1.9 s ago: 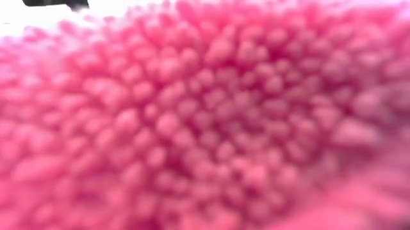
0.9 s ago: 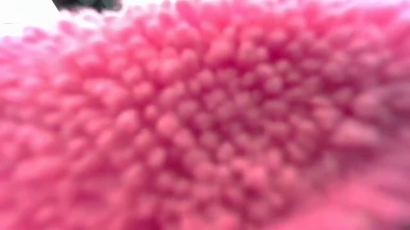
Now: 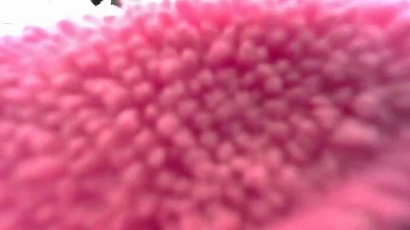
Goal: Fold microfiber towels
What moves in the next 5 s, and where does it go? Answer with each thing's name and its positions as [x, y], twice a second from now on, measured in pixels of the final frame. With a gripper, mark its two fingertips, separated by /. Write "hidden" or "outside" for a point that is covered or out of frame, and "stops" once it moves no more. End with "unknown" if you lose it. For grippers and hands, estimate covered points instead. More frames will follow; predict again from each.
left gripper: [131, 45]/[141, 45] outside outside outside outside [151, 64]/[160, 64] [119, 83]/[128, 83] [113, 99]/[123, 99] [120, 112]/[129, 112] [122, 121]/[131, 121] [122, 121]/[131, 121]

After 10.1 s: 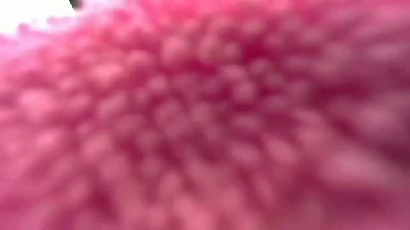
pink microfiber towel: [206, 121] [238, 130] [256, 135] stops
left gripper: [125, 115]/[131, 115] [129, 103]/[133, 103] [133, 94]/[137, 93] [138, 92]/[142, 91] [134, 92]/[138, 91] [124, 88]/[127, 87] [122, 94]/[125, 93] [120, 100]/[124, 100] [130, 83]/[133, 83] [137, 80]/[141, 79] [134, 101]/[139, 100]
right gripper: outside outside [311, 111]/[317, 111] [296, 107]/[303, 107] [286, 104]/[292, 104] [277, 99]/[283, 99] [274, 103]/[280, 103] [270, 107]/[277, 107] [271, 112]/[277, 112] [290, 121]/[300, 121] [303, 129]/[316, 129]

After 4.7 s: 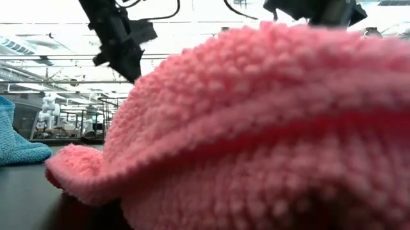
left gripper: [138, 87]/[142, 86] [131, 110]/[137, 109] [124, 133]/[131, 132] [120, 146]/[128, 146] [120, 146]/[128, 146] [120, 146]/[128, 146] stops
right gripper: [301, 125]/[314, 125] [304, 132]/[318, 132] [306, 139]/[321, 139] [307, 146]/[324, 146] [311, 142]/[328, 142] [313, 142]/[329, 142] [312, 144]/[328, 144] [308, 146]/[324, 146] [302, 147]/[315, 147] stops

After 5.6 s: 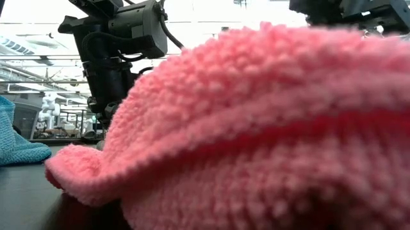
left gripper: [117, 146]/[123, 146] [117, 146]/[123, 146] [117, 146]/[123, 146] [117, 146]/[123, 146] [116, 146]/[123, 147] [115, 147]/[122, 147] [113, 147]/[123, 148] [124, 136]/[138, 138] [146, 119]/[161, 119] [153, 115]/[164, 115] [147, 116]/[156, 115]
right gripper: [304, 144]/[317, 144] [298, 144]/[311, 144] [303, 145]/[316, 145] [313, 148]/[326, 148] [317, 150]/[329, 150] [315, 149]/[328, 149] [314, 148]/[326, 148] [314, 148]/[322, 148] [314, 148]/[320, 148] [312, 144]/[318, 144] [307, 132]/[313, 132]

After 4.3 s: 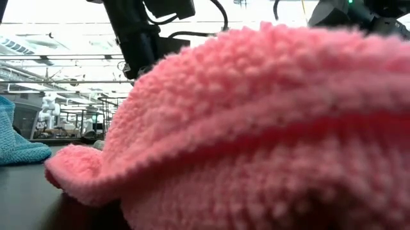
pink microfiber towel: [256, 137] [253, 137] [249, 137] stops
gray microfiber towel: [173, 148] hidden hidden hidden hidden hidden [144, 148] stops
left gripper: [156, 115]/[167, 114] [150, 116]/[159, 115] [144, 116]/[152, 115] [123, 105]/[130, 104] [81, 77]/[86, 75] [45, 69]/[49, 68] [13, 75]/[18, 74] [35, 79]/[40, 78] [70, 84]/[75, 82] [92, 87]/[97, 85] [93, 88]/[99, 86]
right gripper: [314, 148]/[320, 148] [309, 137]/[315, 137] [304, 125]/[310, 125] [285, 114]/[292, 114] [246, 103]/[253, 103] [209, 99]/[215, 99] [173, 99]/[179, 100] [195, 101]/[203, 102] [231, 104]/[242, 104] [259, 114]/[272, 114] [275, 135]/[288, 135]

